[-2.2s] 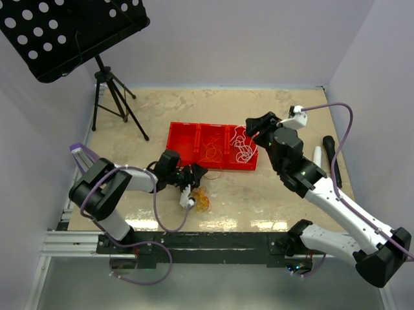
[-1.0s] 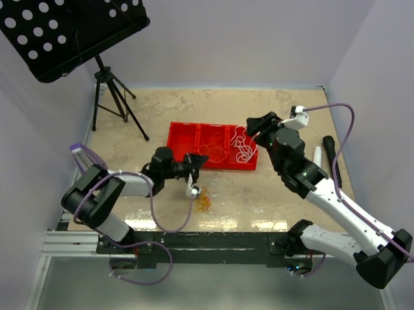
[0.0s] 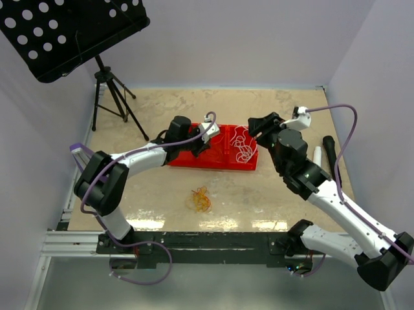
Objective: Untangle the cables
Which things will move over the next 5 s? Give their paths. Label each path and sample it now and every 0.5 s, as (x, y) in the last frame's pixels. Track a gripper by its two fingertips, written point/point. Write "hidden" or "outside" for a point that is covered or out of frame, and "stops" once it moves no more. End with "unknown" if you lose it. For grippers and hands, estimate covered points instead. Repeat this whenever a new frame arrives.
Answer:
orange cable: (214, 147) (214, 148) (213, 149) (213, 149) (212, 150) (212, 156) (213, 161) (211, 157) (210, 156) (210, 154) (208, 150)
robot's left gripper: (210, 146)/(210, 146) (208, 140)/(208, 140) (217, 142)/(217, 142) (214, 148)/(214, 148) (213, 141)/(222, 147) (210, 132)/(223, 141) (199, 125)/(212, 139) (185, 142)/(193, 160) (183, 138)/(193, 154) (180, 137)/(190, 153) (178, 131)/(189, 147)
robot's right gripper: (250, 119)/(261, 124) (248, 120)/(259, 126) (247, 121)/(258, 127) (247, 122)/(258, 127) (247, 121)/(258, 127) (247, 121)/(258, 127) (232, 134)/(243, 137) (221, 170)/(233, 171) (218, 170)/(223, 171) (220, 169)/(220, 169) (213, 135)/(213, 135)

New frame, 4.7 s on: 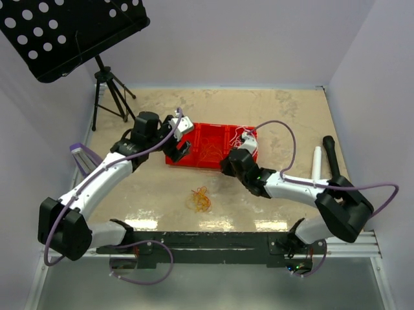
orange cable: (202, 199) (202, 199) (202, 199) (202, 199) (202, 199) (202, 199) (202, 199) (203, 199) (206, 194) (208, 181) (210, 168)
yellow cable: (201, 201) (201, 201) (201, 201) (201, 201) (201, 201) (201, 201) (201, 201) (201, 201) (203, 201) (206, 200) (210, 198)
yellow cable: (199, 202) (199, 202) (199, 202) (199, 202) (199, 202) (199, 202) (199, 202) (200, 202) (201, 202) (205, 201) (209, 200)
robot's left gripper: (179, 135)/(189, 152) (178, 130)/(189, 146) (177, 133)/(188, 148) (176, 131)/(188, 147) (179, 141)/(189, 158) (198, 176)/(197, 195) (201, 180)/(198, 193) (202, 187)/(199, 194) (205, 187)/(205, 187) (205, 171)/(205, 171) (204, 155)/(204, 155)
robot's right gripper: (221, 162)/(221, 162) (212, 131)/(212, 131) (213, 136)/(213, 136) (209, 143)/(214, 144) (208, 129)/(216, 131) (226, 154)/(234, 155) (228, 154)/(232, 155) (231, 155)/(233, 155) (233, 156)/(235, 157) (222, 159)/(230, 160) (203, 178)/(211, 177)

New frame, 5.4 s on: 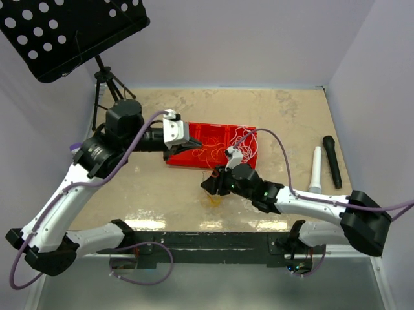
orange cable: (211, 159) (192, 113) (157, 84) (201, 109) (217, 116) (220, 129) (214, 139) (213, 141) hidden (212, 143) (212, 143)
robot's left gripper: (202, 144)/(202, 144) (174, 97)/(174, 97) (142, 68)/(142, 68) (191, 100)/(191, 100) (212, 107)/(212, 107) (217, 124)/(217, 124) (207, 136)/(207, 136) (206, 142)/(206, 142) (206, 139)/(214, 158) (211, 190)/(208, 199) (218, 186)/(215, 194)
robot's right gripper: (201, 185)/(209, 183) (202, 195)/(209, 194) (204, 194)/(211, 193) (213, 165)/(220, 165) (240, 163)/(245, 165) (248, 163)/(252, 165) (248, 163)/(253, 165) (244, 163)/(250, 165) stops

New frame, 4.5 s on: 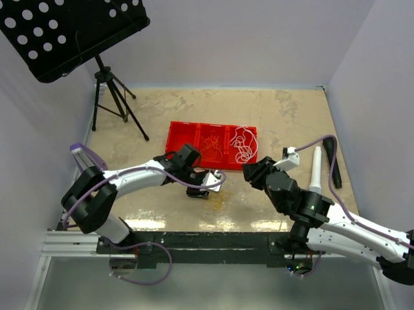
yellow cable: (217, 200) (219, 200) (218, 200) (218, 200) (218, 200) (218, 200) (218, 200) (213, 190) (209, 180) (209, 169) (215, 161)
yellow cable: (215, 201) (217, 201) (217, 201) (217, 201) (217, 201) (217, 201) (217, 201) (209, 197) (200, 192) (201, 184) (208, 171)
robot's left gripper: (211, 190)/(208, 199) (218, 186)/(215, 194) (223, 190)/(219, 200) (225, 192)/(224, 194) (226, 191)/(224, 198) (227, 191)/(225, 196) (225, 193)/(225, 193) (223, 168)/(223, 168) (212, 167)/(212, 167) (209, 158)/(209, 158) (213, 152)/(213, 152)
robot's right gripper: (243, 165)/(248, 167) (243, 164)/(249, 167) (243, 164)/(249, 167) (246, 164)/(252, 167) (249, 165)/(254, 167) (251, 166)/(257, 169) (252, 165)/(258, 168) (246, 163)/(255, 167) (223, 169)/(233, 167) (216, 178)/(225, 174) (204, 177)/(214, 172)

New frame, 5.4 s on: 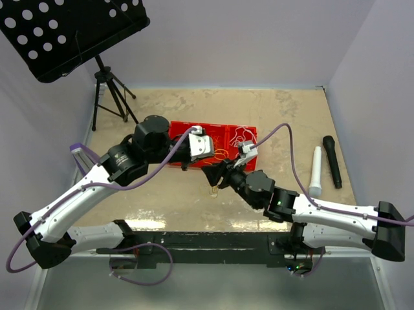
yellow cable: (217, 164) (216, 146) (219, 122) (208, 68) (167, 106) (177, 116) (187, 127) (192, 134) (189, 139) (185, 141) (182, 132)
yellow cable: (213, 185) (199, 178) (213, 193) (209, 196) stops
robot's left gripper: (215, 154)/(215, 154) (218, 132)/(218, 132) (216, 98)/(216, 98) (183, 47)/(183, 47) (163, 59)/(163, 59) (183, 105)/(183, 105) (179, 89)/(179, 89) (175, 86)/(175, 86) (177, 90)/(177, 90) (176, 103)/(176, 103) (176, 89)/(176, 89)
robot's right gripper: (202, 166)/(211, 164) (199, 173)/(203, 172) (205, 189)/(209, 188) (208, 201)/(213, 200) (208, 202)/(212, 201) (211, 196)/(215, 196) (212, 197)/(216, 196) (213, 195)/(217, 194) stops

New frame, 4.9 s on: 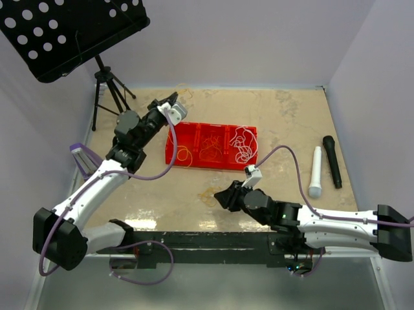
yellow cable: (182, 136) (184, 118) (185, 134) (186, 146) (185, 148) (185, 146) stops
robot's left gripper: (177, 93)/(177, 93) (178, 89)/(178, 89) (182, 116)/(182, 116) (182, 132)/(182, 132) (181, 132)/(187, 140) (172, 109)/(189, 126) (159, 121)/(176, 136) (144, 119)/(161, 131) (147, 131)/(164, 142) (130, 126)/(148, 133) (131, 125)/(149, 133)
robot's right gripper: (215, 195)/(219, 194) (215, 195)/(218, 195) (215, 194)/(219, 194) (215, 195)/(219, 195) (214, 197)/(220, 196) (201, 198)/(215, 196) (197, 192)/(212, 190) (202, 193)/(215, 192) (206, 188)/(206, 188) (182, 145)/(182, 145) (183, 142)/(183, 142)

